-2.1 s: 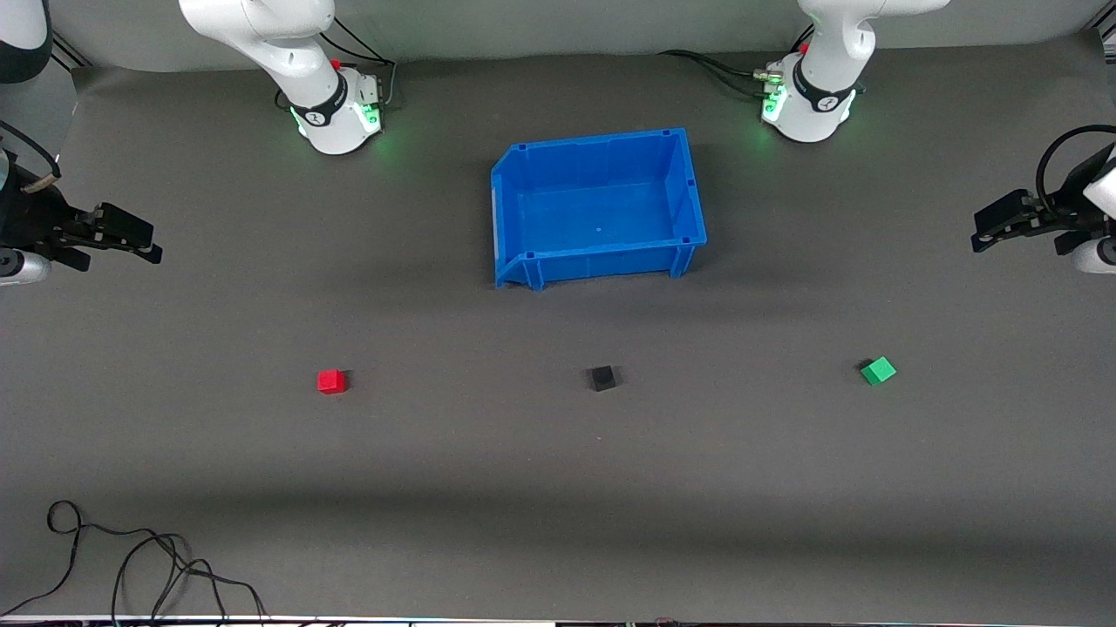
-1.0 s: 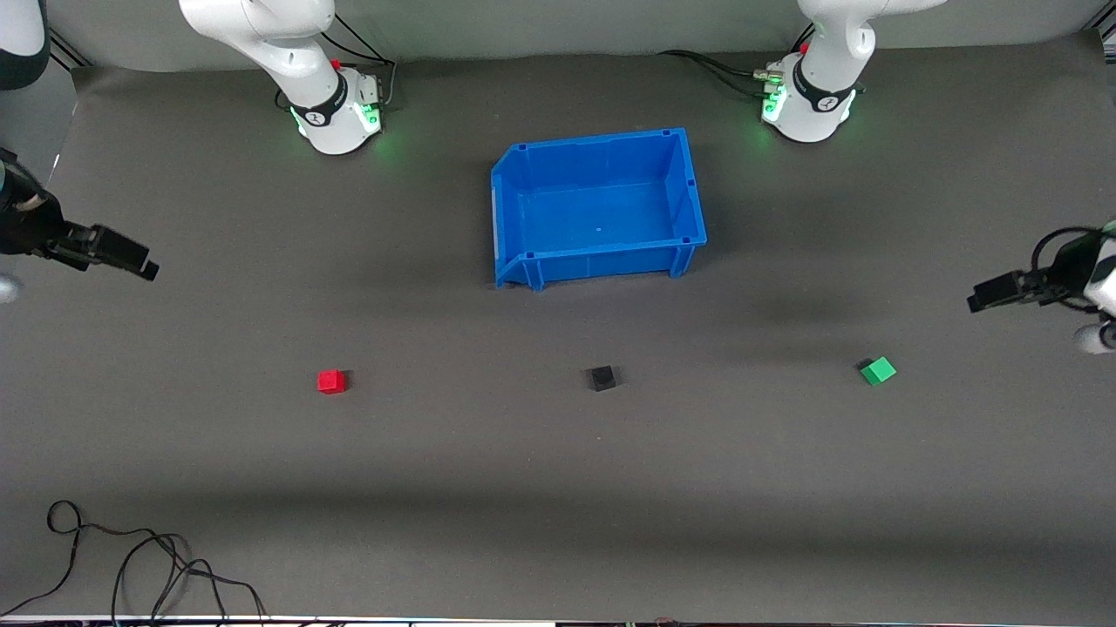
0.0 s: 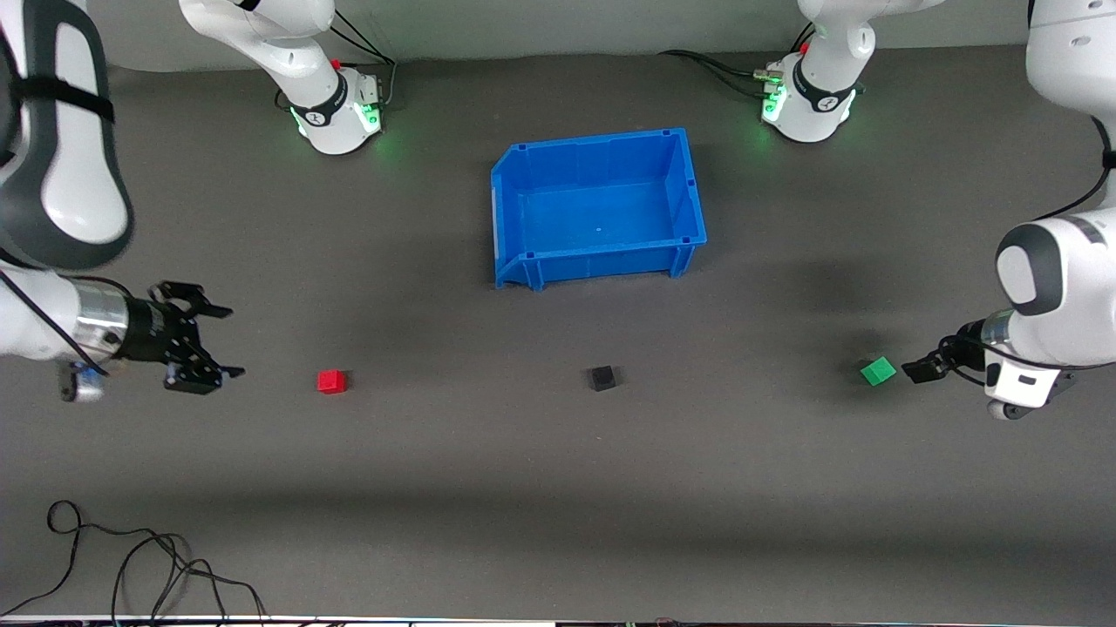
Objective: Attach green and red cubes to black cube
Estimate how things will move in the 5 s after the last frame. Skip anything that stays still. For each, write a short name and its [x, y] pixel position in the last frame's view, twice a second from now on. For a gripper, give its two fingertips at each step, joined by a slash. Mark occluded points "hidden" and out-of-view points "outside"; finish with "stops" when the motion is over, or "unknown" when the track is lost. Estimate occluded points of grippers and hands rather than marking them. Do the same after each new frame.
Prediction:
red cube: [331, 381] [331, 381] [331, 381] [331, 381] [333, 384] [371, 383] [423, 380] [475, 378] [539, 377] [569, 378] [580, 376]
green cube: [879, 369] [879, 369] [879, 369] [879, 369] [875, 371] [854, 374] [827, 379] [800, 383] [730, 380] [689, 379] [655, 373]
robot's left gripper: [909, 369]/[949, 344] [886, 379]/[920, 355] [883, 388]/[914, 363] [872, 392]/[899, 369] [873, 388]/[887, 377] [877, 387]/[892, 376] [876, 394]/[888, 378] [805, 399]/[808, 379] [734, 396]/[731, 376] [700, 394]/[695, 374] [661, 383]/[655, 365]
robot's right gripper: [227, 314]/[238, 369] [293, 354]/[298, 403] [318, 367]/[322, 412] [325, 365]/[327, 408] [330, 372]/[331, 400] [332, 379]/[332, 398] [372, 378]/[373, 398] [475, 371]/[475, 392] [544, 370]/[545, 389] [568, 372]/[570, 391] [576, 372]/[579, 391]

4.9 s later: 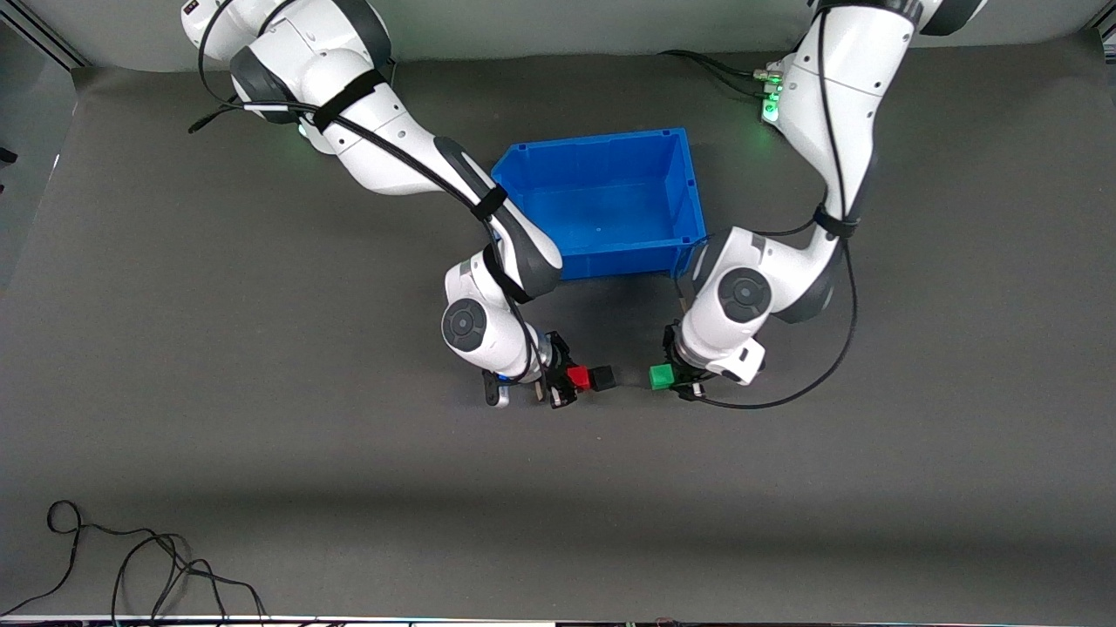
green cube: [661, 374] [638, 368] stops
robot's left gripper: [673, 387]/[667, 369] [648, 378]/[642, 361] [643, 381]/[637, 363] [644, 383]/[636, 360] [664, 392]/[654, 347] [773, 377]/[778, 324] [886, 340]/[913, 291] [956, 288]/[1010, 260] [978, 248]/[1054, 247] stops
robot's right gripper: [575, 371]/[578, 390] [585, 370]/[587, 388] [589, 368]/[591, 387] [584, 359]/[588, 403] [533, 375]/[539, 423] [421, 363]/[441, 411] [315, 335]/[344, 379] [219, 305]/[260, 341] [131, 274]/[186, 292] [93, 263]/[159, 264] [78, 261]/[145, 261]

